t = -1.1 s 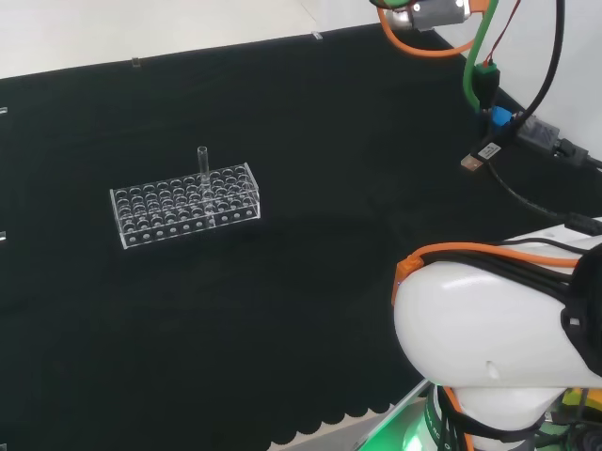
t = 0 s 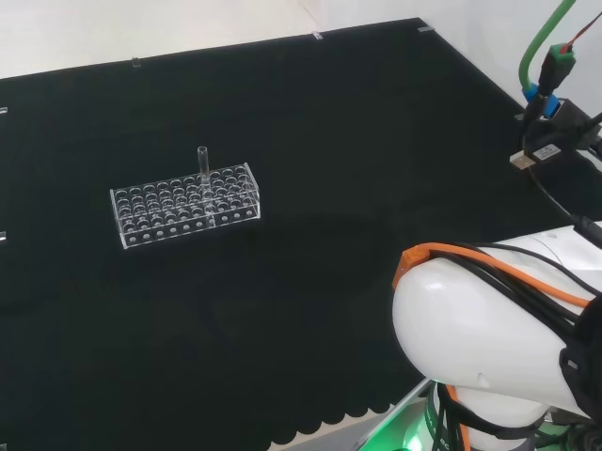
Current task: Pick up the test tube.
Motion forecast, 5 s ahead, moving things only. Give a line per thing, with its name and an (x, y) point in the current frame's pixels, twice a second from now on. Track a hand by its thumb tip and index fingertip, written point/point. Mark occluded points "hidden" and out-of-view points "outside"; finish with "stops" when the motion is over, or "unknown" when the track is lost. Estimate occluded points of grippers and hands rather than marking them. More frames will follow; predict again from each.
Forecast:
robot hand: outside outside outside outside (250, 31)/(262, 0) (233, 66)/(245, 24) (211, 110)/(224, 54) (203, 153)/(213, 104) (192, 166)/(197, 119) (187, 163)/(187, 117) (192, 172)/(192, 131)

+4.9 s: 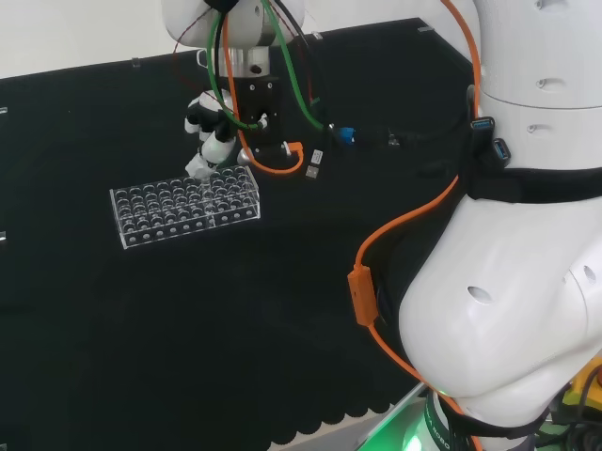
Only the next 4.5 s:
clear test tube: (207, 186) (207, 186) (207, 186) (206, 184) (206, 182) (204, 179) (202, 171) (199, 154) (193, 127) (190, 111)
robot hand: (192, 171)/(191, 129) (195, 175)/(197, 139) (194, 179)/(197, 148) (194, 177)/(196, 151) (194, 170)/(194, 150) (194, 166)/(192, 148) (195, 161)/(190, 142) (194, 147)/(186, 128) (191, 126)/(182, 106) (189, 113)/(180, 92)

